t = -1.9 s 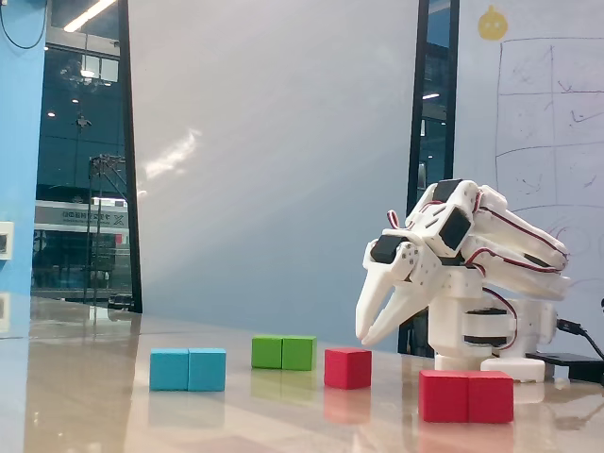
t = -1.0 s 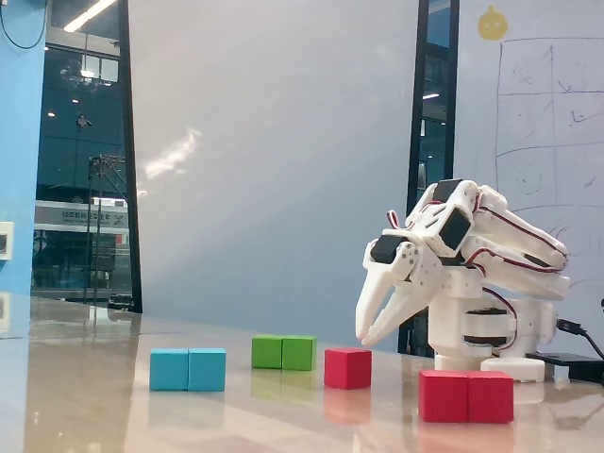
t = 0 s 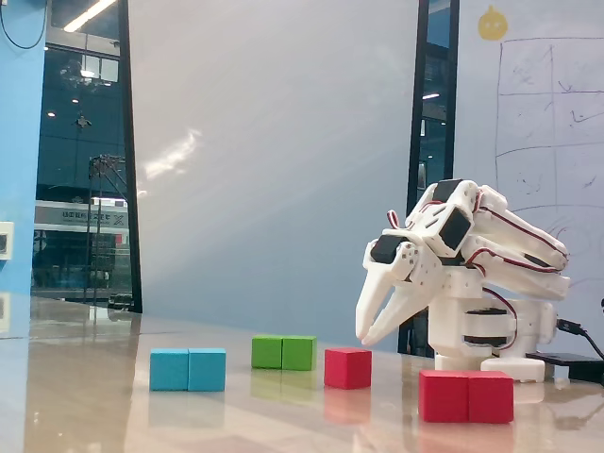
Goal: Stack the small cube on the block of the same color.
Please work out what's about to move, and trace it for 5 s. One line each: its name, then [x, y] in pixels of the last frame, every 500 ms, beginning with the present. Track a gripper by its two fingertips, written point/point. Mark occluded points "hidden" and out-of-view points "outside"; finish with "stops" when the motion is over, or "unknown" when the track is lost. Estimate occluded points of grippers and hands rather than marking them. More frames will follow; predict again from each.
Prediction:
gripper: [365, 342]/[365, 342] [365, 342]/[365, 342] [360, 326]/[360, 326] [321, 254]/[321, 254] [340, 281]/[340, 281] [355, 301]/[355, 301] [359, 324]/[334, 323] [360, 332]/[327, 333] [362, 334]/[330, 337] [373, 348]/[345, 354] [366, 354]/[337, 359]

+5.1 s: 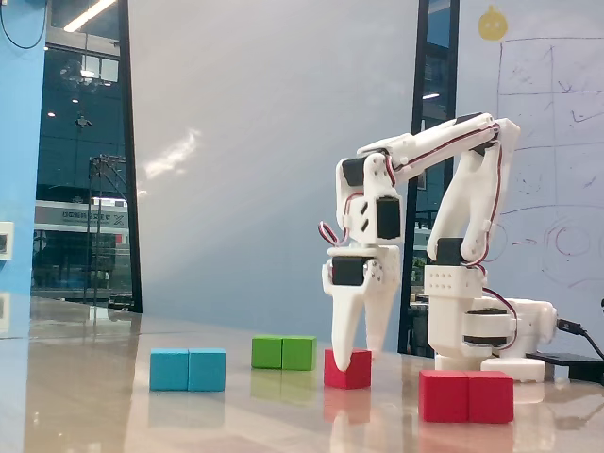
small red cube: [347, 368] [347, 368] [347, 368] [354, 367] [348, 358] [325, 297] [355, 229] [427, 251] [441, 306] [448, 334] [449, 341]
gripper: [371, 361]/[343, 368] [371, 371]/[343, 378] [363, 370]/[331, 376] [362, 371]/[342, 374] [359, 368]/[339, 371] [319, 308]/[301, 297] [343, 235]/[338, 213] [425, 267]/[427, 253] [438, 323]/[440, 321] [439, 337]/[441, 337] [441, 347]/[443, 350]

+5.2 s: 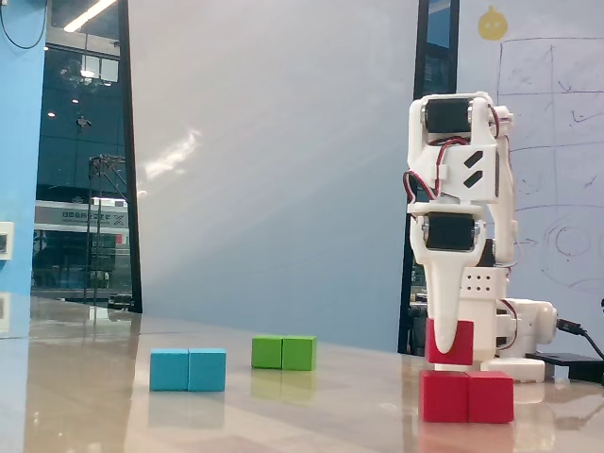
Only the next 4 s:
small red cube: [449, 342] [453, 345] [457, 348] stops
gripper: [442, 347]/[444, 350] [453, 356]/[457, 361] [453, 356]/[457, 361] [452, 354]/[463, 364] [384, 348]/[374, 356] [287, 326]/[263, 319] [308, 314]/[308, 313] [350, 334]/[349, 333] [366, 342]/[365, 341]

